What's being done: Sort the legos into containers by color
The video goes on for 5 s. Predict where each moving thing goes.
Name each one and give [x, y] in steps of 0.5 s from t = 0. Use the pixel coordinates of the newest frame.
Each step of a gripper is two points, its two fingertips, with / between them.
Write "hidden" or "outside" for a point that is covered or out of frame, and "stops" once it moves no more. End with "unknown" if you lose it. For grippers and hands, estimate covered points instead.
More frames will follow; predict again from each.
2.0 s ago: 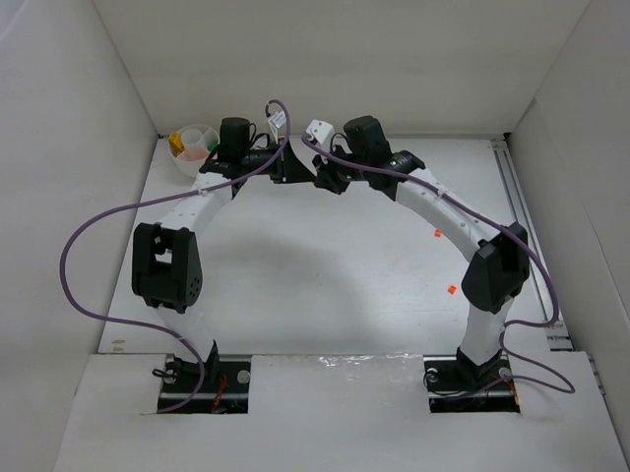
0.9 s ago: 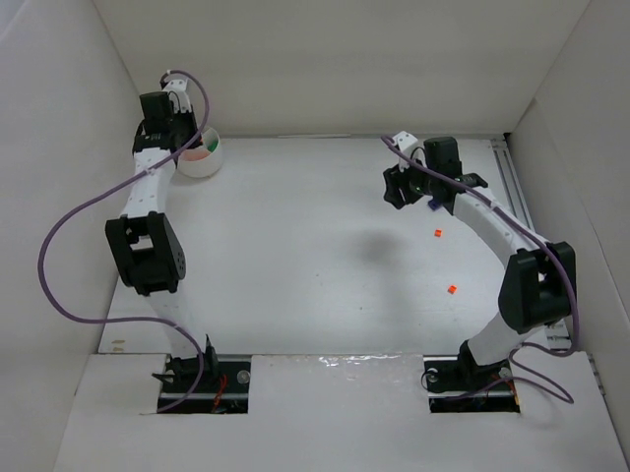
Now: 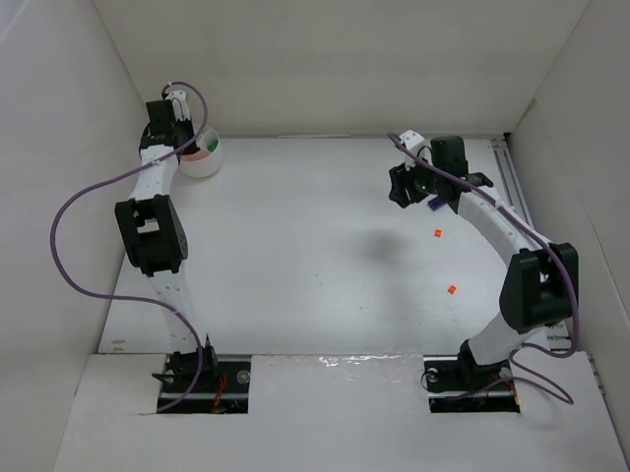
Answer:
small orange lego: [452, 289] [452, 289] [452, 289] [452, 289] hidden hidden hidden hidden hidden [349, 195] [327, 184]
robot's left gripper: [192, 146]/[194, 145] [187, 148]/[196, 147] [197, 146]/[207, 146] [222, 144]/[241, 149] [223, 152]/[244, 157] [222, 148]/[243, 153] [222, 149]/[244, 154] [223, 149]/[245, 153] [231, 159]/[254, 160] [276, 176]/[286, 168] [299, 175]/[305, 168]
robot's right gripper: [390, 196]/[404, 186] [394, 197]/[408, 188] [450, 230]/[455, 224] [459, 282]/[462, 271] [444, 294]/[451, 283] [445, 294]/[455, 284] [447, 296]/[456, 288] [452, 290]/[455, 287] [430, 244]/[433, 241] [349, 198]/[350, 195] [311, 186]/[313, 182]

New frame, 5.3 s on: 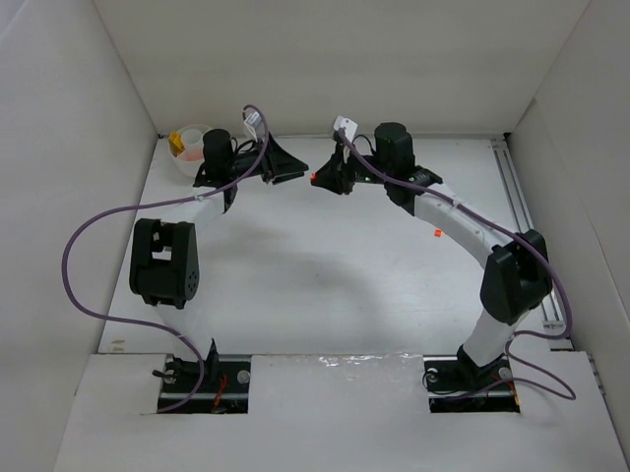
small orange lego: [313, 177] [312, 173] [314, 175] [314, 178] [313, 182] [312, 183] [311, 182] [306, 177] [292, 165] hidden hidden
robot's left gripper: [304, 171]/[307, 166] [306, 164]/[311, 161] [301, 169]/[309, 168] [301, 167]/[309, 166] [309, 173]/[317, 174] [308, 175]/[317, 176] [311, 176]/[315, 177] [312, 176]/[314, 176] [310, 173]/[312, 173] [243, 134]/[246, 134] [204, 144]/[207, 144]
robot's right gripper: [311, 181]/[312, 177] [311, 176]/[313, 172] [313, 178]/[316, 174] [310, 183]/[312, 179] [310, 185]/[312, 182] [309, 185]/[312, 181] [310, 184]/[312, 180] [310, 183]/[312, 179] [307, 189]/[320, 169] [343, 193]/[359, 176] [365, 195]/[381, 180]

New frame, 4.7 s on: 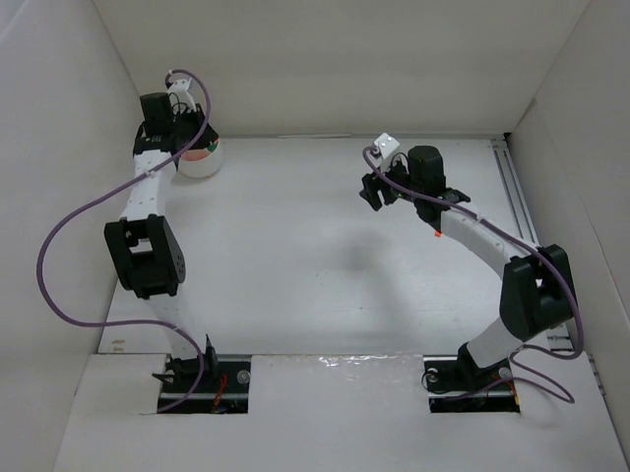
robot's left gripper: [215, 135]/[217, 135] [194, 144]/[197, 143] [191, 148]/[194, 148] [189, 149]/[195, 149] [193, 147]/[199, 146] [254, 137]/[267, 143] [270, 154]/[290, 166] [275, 155]/[294, 167] [274, 157]/[294, 168] stops
robot's right gripper: [360, 193]/[376, 177] [366, 196]/[383, 181] [366, 196]/[383, 181] [366, 195]/[383, 180] [376, 193]/[390, 181] [432, 229]/[443, 222] [456, 241]/[464, 229] [442, 239]/[444, 228] [435, 239]/[437, 231] [436, 236]/[436, 233] [408, 215]/[409, 212]

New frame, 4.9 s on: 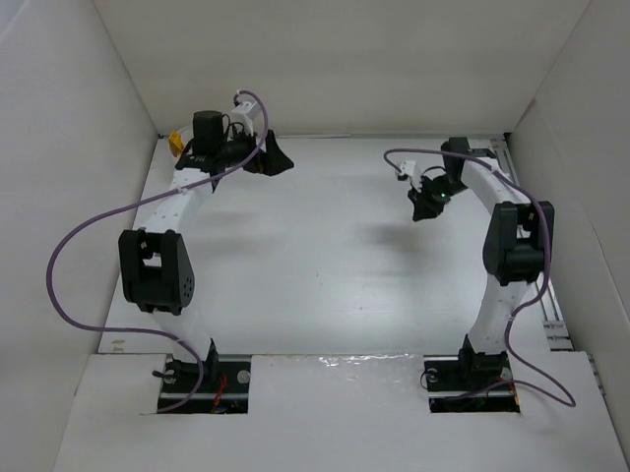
small orange lego: hidden [323, 174] [316, 169] [309, 171] [305, 173] [302, 175] [302, 175] [305, 171] [306, 169] [303, 172] [302, 175]
robot's left gripper: [271, 157]/[294, 164] [293, 167]/[298, 160] [298, 171]/[297, 164] [304, 174]/[303, 169] stops
robot's right gripper: [413, 219]/[414, 216] [332, 185]/[333, 181] [313, 172]/[313, 167] [308, 172]/[309, 168] [304, 176]/[304, 172] stops

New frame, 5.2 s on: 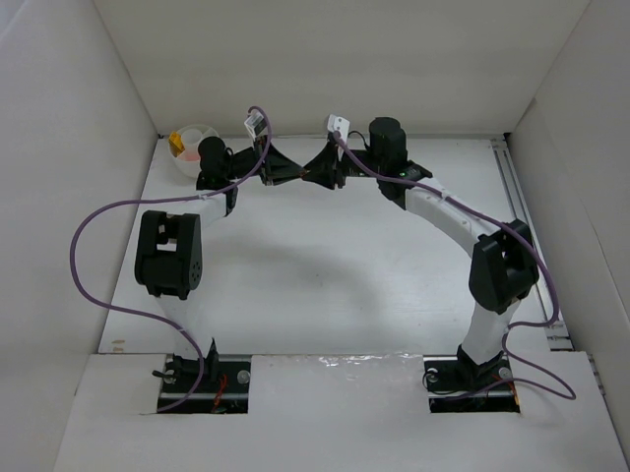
robot's left gripper: [305, 171]/[305, 169] [294, 168]/[294, 166] [243, 142]/[247, 141] [204, 143]/[208, 142] [192, 149]/[196, 148] [189, 148]/[192, 147] [186, 149]/[195, 147] [199, 144]/[208, 143] [243, 138]/[266, 147] [255, 148]/[275, 156] [254, 147]/[274, 154]
robot's right gripper: [301, 176]/[303, 168] [327, 185]/[335, 166] [372, 187]/[387, 173] [379, 189]/[402, 174] [398, 174]/[422, 169] [397, 172]/[422, 168] [395, 173]/[419, 168] [409, 184]/[429, 177] [461, 203]/[473, 183] [456, 211]/[453, 190] [438, 208]/[433, 194]

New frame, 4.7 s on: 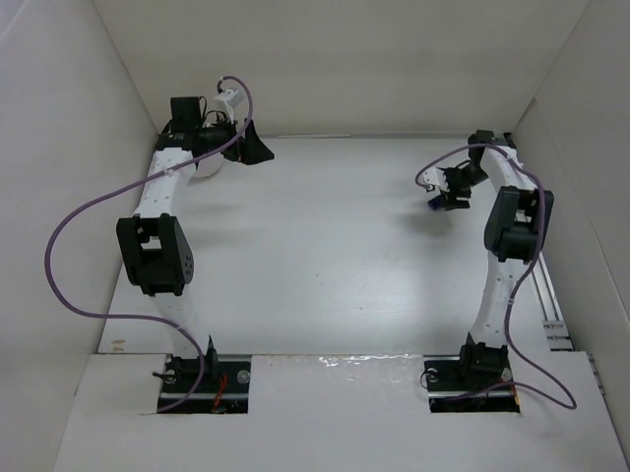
dark blue lego brick: [439, 202] [426, 202] [413, 202] [357, 175] [337, 170] [334, 170] [333, 169] [331, 167] [295, 156] hidden [193, 128]
robot's left gripper: [255, 147]/[275, 155] [253, 144]/[274, 152] [254, 154]/[275, 157] [275, 151]/[293, 150] [303, 154]/[317, 154] [314, 156]/[328, 158] [320, 160]/[331, 162] [324, 161]/[328, 162] [300, 155]/[304, 155] [193, 94]/[198, 94] [184, 119]/[189, 119]
robot's right gripper: [446, 211]/[440, 191] [436, 208]/[432, 198] [413, 208]/[411, 200] [349, 167]/[353, 159] [332, 169]/[336, 161] [327, 173]/[331, 164] [326, 169]/[330, 160] [324, 169]/[328, 160] [332, 181]/[343, 159] [353, 175]/[366, 154] [353, 176]/[367, 156]

